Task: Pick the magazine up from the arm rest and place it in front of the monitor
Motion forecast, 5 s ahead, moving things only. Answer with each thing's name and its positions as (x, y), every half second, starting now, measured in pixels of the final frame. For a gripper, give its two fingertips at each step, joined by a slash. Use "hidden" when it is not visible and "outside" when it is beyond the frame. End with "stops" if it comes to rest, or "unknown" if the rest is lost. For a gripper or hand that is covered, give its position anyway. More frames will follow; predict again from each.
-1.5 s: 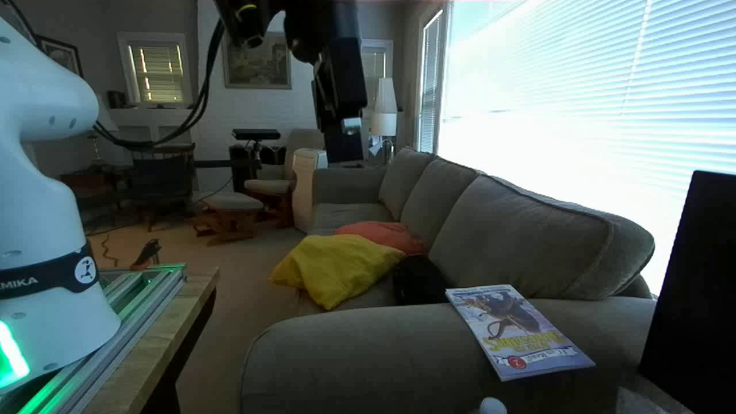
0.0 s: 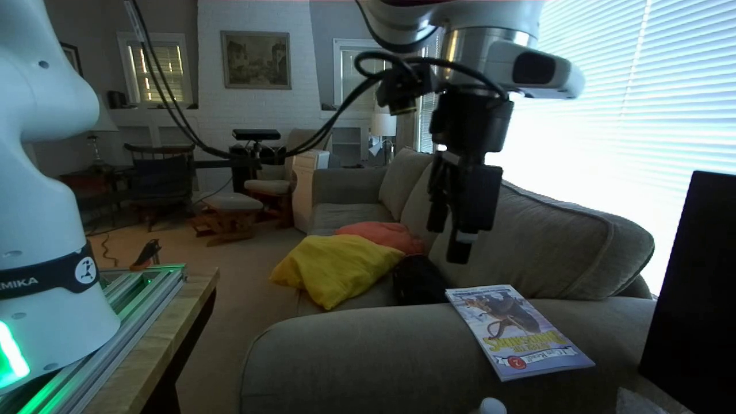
gripper: (452, 260)/(433, 233) (508, 263)/(491, 237) (542, 276)/(512, 244) (568, 339)/(527, 283) (555, 362)/(520, 297) (616, 375)/(567, 308) (566, 381)/(532, 317) (532, 413)/(511, 345) (532, 399)/(517, 337) (516, 377)/(507, 329) (529, 368)/(525, 349)

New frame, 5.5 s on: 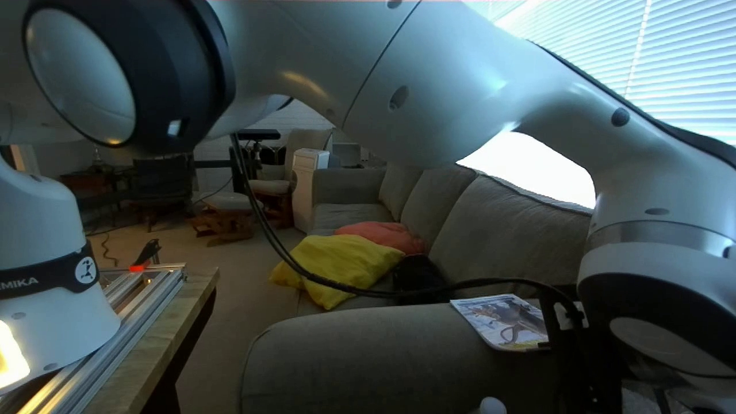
magazine: (529, 320) (533, 314) (548, 316) (563, 317) (563, 317) (620, 340) (676, 371) hidden hidden hidden hidden
gripper: (542, 356)/(542, 353) (549, 336)/(548, 334) (561, 338)/(560, 336) (583, 333)/(582, 330) (577, 326)/(576, 323) (644, 325)/(642, 321) (713, 358)/(712, 354) outside outside outside outside

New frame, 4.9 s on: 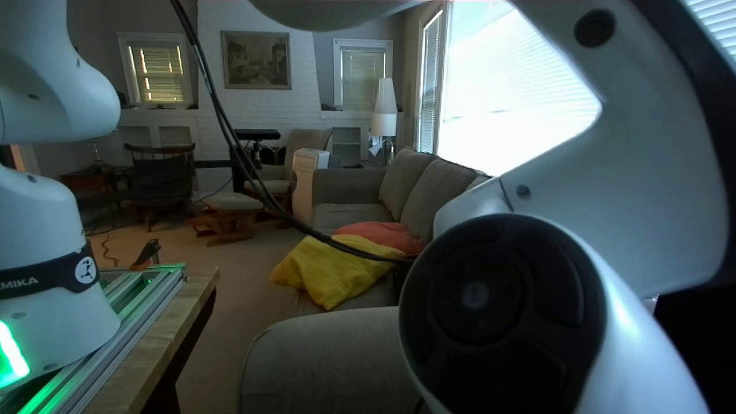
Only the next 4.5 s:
gripper: outside outside outside outside outside outside outside/(625, 347) (523, 287)/(521, 237) (490, 190)/(470, 179) (507, 205)/(476, 198)

